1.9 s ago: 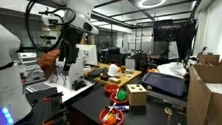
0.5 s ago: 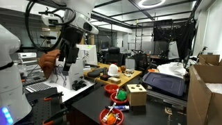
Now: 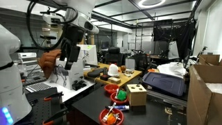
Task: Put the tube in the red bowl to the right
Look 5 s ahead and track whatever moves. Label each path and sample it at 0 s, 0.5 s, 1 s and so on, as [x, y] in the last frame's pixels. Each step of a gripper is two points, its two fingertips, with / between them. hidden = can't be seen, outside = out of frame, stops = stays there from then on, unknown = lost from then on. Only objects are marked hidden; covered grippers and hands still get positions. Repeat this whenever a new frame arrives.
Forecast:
gripper: [69, 70]/[63, 61] [82, 67]/[74, 61] [104, 65]/[96, 60] [119, 68]/[111, 64] [131, 78]/[124, 73] [133, 87]/[129, 81] [130, 95]/[126, 89] [129, 101]/[125, 94] [128, 102]/[125, 95] [130, 106]/[127, 98] [130, 107]/[127, 99]

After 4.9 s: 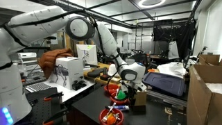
blue and white toothpaste tube: [119, 108] [119, 108] [119, 108] [119, 108] [119, 108] [120, 109] [122, 110] [127, 104] [131, 96] [120, 94] [107, 103]
gripper: [130, 107]/[127, 99] [131, 111]/[128, 103] [130, 112]/[128, 104] [129, 112]/[127, 103] [128, 113]/[126, 105] [128, 112]/[127, 108] [130, 113]/[129, 110] [136, 108]/[136, 104] [142, 99]/[142, 95] [132, 97]/[131, 93] [119, 107]/[118, 103]

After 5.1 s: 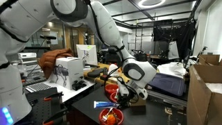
blue and white toothpaste tube: [106, 105] [103, 107] [103, 109] [104, 110] [105, 110] [106, 112] [106, 114] [107, 114] [107, 115] [105, 117] [105, 117]
gripper: [118, 109]/[117, 105] [115, 112]/[113, 108] [114, 111]/[111, 108] [116, 109]/[113, 106] [113, 109]/[110, 105] [112, 112]/[109, 109] [114, 112]/[111, 108] [115, 111]/[112, 108] [116, 112]/[111, 107] [119, 112]/[110, 104] [124, 104]/[114, 96]

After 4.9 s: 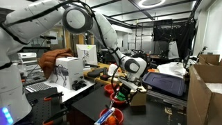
gripper: [123, 106]/[114, 98] [127, 94]/[117, 88] [126, 92]/[114, 87] [118, 86]/[105, 81] [104, 83]/[94, 78] [98, 79]/[90, 76] [105, 64]/[98, 64] [110, 50]/[103, 51] [110, 45]/[102, 47] [106, 45]/[99, 45] [105, 45]/[99, 45]

